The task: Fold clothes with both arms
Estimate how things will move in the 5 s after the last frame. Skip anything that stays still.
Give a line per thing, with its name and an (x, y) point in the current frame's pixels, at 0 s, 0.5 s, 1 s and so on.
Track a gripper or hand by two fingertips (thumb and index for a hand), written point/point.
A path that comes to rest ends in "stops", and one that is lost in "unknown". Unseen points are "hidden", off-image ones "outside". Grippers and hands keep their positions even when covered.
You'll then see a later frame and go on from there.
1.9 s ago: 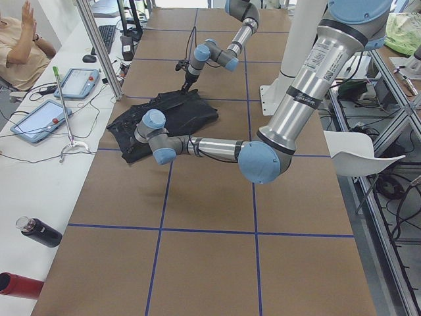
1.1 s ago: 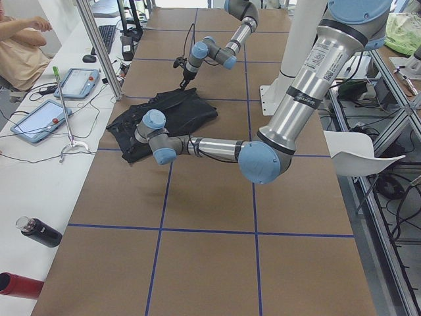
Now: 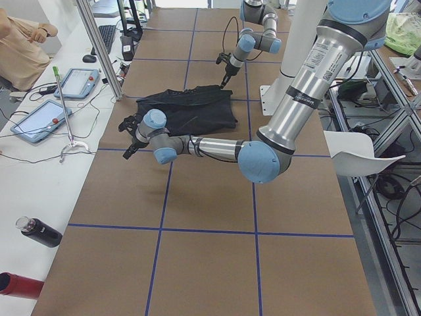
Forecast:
hand on the left: (33, 36)/(43, 40) (33, 30)/(41, 33) (32, 24)/(39, 25) (32, 19)/(37, 18) (30, 12)/(33, 6) (31, 15)/(37, 13) (33, 16)/(39, 10) (32, 18)/(38, 10) (28, 21)/(36, 12) (25, 23)/(34, 15) (24, 24)/(32, 16)
hand on the right: (34, 33)/(29, 39) (35, 29)/(33, 32) (36, 26)/(37, 25) (37, 22)/(41, 18) (38, 21)/(41, 17) (38, 21)/(43, 17) (39, 20)/(44, 12) (37, 20)/(42, 12) (34, 22)/(40, 14) (32, 24)/(37, 17) (31, 25)/(31, 17)
robot's right gripper: (221, 88)/(221, 88) (223, 86)/(223, 85) (210, 80)/(212, 75) (192, 90)/(197, 81) (188, 99)/(191, 88) (189, 103)/(191, 95) (190, 104)/(191, 98) (191, 102)/(191, 102) (191, 101)/(191, 101) (189, 91)/(189, 91) (192, 82)/(192, 82)

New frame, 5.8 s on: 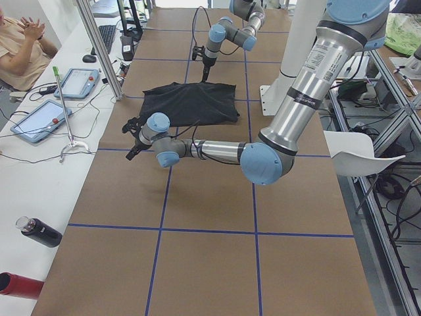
hand on the left: (22, 25)/(30, 18) (21, 24)/(26, 17) (19, 24)/(22, 16) (19, 23)/(27, 15) (19, 23)/(28, 14) (18, 23)/(23, 15) (18, 23)/(19, 16) (19, 23)/(22, 16) (16, 20)/(19, 13) (12, 18)/(15, 10) (8, 15)/(12, 7)
hand on the right: (29, 26)/(22, 18) (29, 25)/(25, 17) (28, 24)/(28, 16) (27, 24)/(22, 17) (26, 24)/(20, 17) (26, 24)/(23, 16) (26, 24)/(26, 16) (27, 24)/(29, 16) (25, 21)/(27, 13) (22, 20)/(24, 11) (19, 19)/(21, 10)
robot's right gripper: (202, 82)/(203, 73) (219, 86)/(221, 76) (224, 87)/(225, 82) (225, 85)/(225, 83) (226, 80)/(226, 80) (228, 79)/(228, 79) (219, 79)/(219, 71) (193, 77)/(195, 67) (169, 83)/(172, 73) (160, 88)/(162, 79) (158, 90)/(160, 85)

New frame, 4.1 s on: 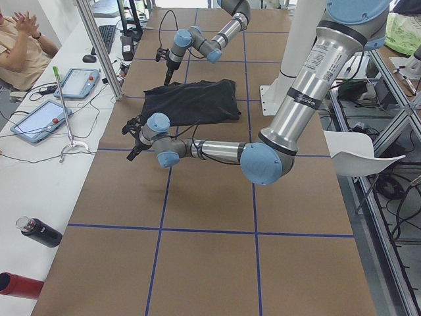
hand on the left: (16, 20)/(18, 13) (11, 17)/(15, 9) (7, 14)/(12, 6) (6, 14)/(12, 5) (8, 15)/(16, 7) (10, 16)/(19, 8) (14, 19)/(19, 11) (18, 21)/(19, 13) (16, 18)/(16, 9) stops
hand on the right: (25, 20)/(27, 13) (21, 20)/(23, 11) (18, 19)/(20, 9) (16, 18)/(19, 9) (18, 19)/(23, 10) (20, 20)/(26, 11) (22, 21)/(22, 12) (23, 22)/(18, 12) stops
robot's left gripper: (130, 158)/(141, 146) (131, 160)/(141, 147) (131, 161)/(142, 149) (131, 162)/(142, 149) (132, 163)/(143, 151) (132, 162)/(143, 149) (132, 160)/(143, 146) (147, 143)/(155, 128) (187, 126)/(192, 111) (220, 119)/(222, 104) (228, 121)/(228, 107)
robot's right gripper: (166, 85)/(168, 75) (159, 89)/(161, 81) (158, 91)/(159, 85) (157, 89)/(157, 89) (158, 87)/(158, 87) (161, 82)/(161, 82) (160, 82)/(161, 78) (169, 74)/(170, 66) (191, 63)/(192, 56) (206, 61)/(206, 54) (207, 62)/(207, 55)

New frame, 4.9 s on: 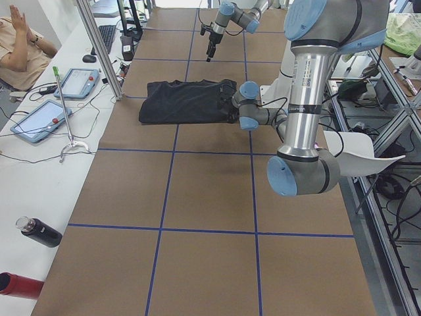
hand on the left: (12, 15)/(11, 5) (27, 30)/(30, 26) (42, 45)/(48, 47) (45, 50)/(52, 53) (46, 53)/(52, 56) (47, 55)/(53, 58) outside outside outside outside outside
hand on the right: (19, 20)/(16, 10) (29, 32)/(26, 28) (39, 44)/(35, 46) (43, 48)/(39, 53) (44, 51)/(42, 56) (46, 53)/(44, 58) (48, 53)/(46, 58) stops
robot's left gripper: (228, 120)/(229, 106) (230, 122)/(230, 109) (235, 120)/(235, 111) (236, 119)/(236, 113) (236, 116)/(236, 115) stops
robot's right gripper: (207, 62)/(207, 55) (207, 62)/(207, 55) (207, 62)/(207, 55) (208, 62)/(207, 55) (211, 66)/(211, 60) (217, 78)/(220, 73) (216, 84)/(219, 79) (215, 85)/(218, 80) (215, 86)/(218, 81) (216, 86)/(217, 83) (216, 85)/(217, 84)

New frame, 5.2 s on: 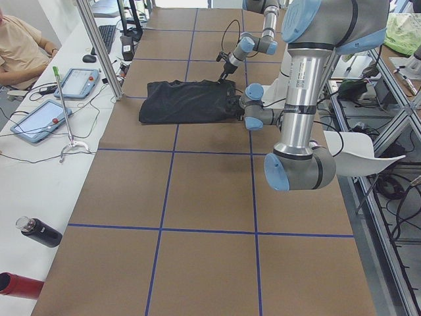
black shirt: (189, 102) (192, 100) (195, 98) (192, 98) (187, 98) (183, 99) (181, 99) (179, 99) stops
robot's left gripper: (235, 115)/(235, 114) (236, 113)/(236, 112) (238, 102)/(238, 102) (241, 96)/(241, 96) (228, 88)/(228, 88) (207, 83)/(207, 82) (184, 87)/(184, 86) (172, 93)/(172, 93) (162, 101)/(162, 100) (158, 109)/(158, 109) (155, 109)/(158, 100)
robot's right gripper: (216, 85)/(216, 84) (216, 84)/(216, 84) (224, 80)/(224, 79) (227, 76)/(227, 75) (219, 71)/(219, 71) (210, 68)/(210, 68) (199, 68)/(199, 67) (189, 72)/(190, 71) (185, 75)/(186, 75) (182, 75)/(182, 75) (173, 71)/(178, 65)

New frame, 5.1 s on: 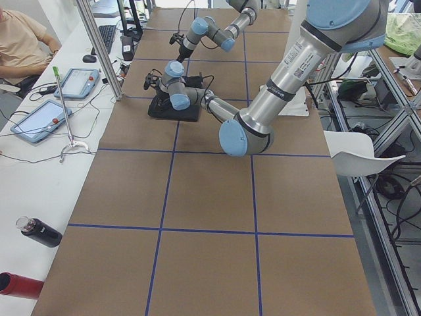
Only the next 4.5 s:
robot's left gripper: (155, 109)/(159, 100) (159, 116)/(166, 103) (160, 117)/(166, 104) (160, 118)/(166, 105) (160, 120)/(166, 107) (160, 121)/(167, 108) (160, 121)/(166, 108) (160, 121)/(166, 108) (160, 121)/(166, 108) (165, 122)/(172, 110)
robot's right gripper: (173, 71)/(178, 64) (181, 80)/(184, 71) (190, 85)/(185, 74) (192, 87)/(185, 77) (185, 81)/(183, 79) (175, 73)/(174, 72) (164, 79)/(164, 78) (162, 79)/(157, 68) (160, 73)/(154, 61) (166, 65)/(161, 55)

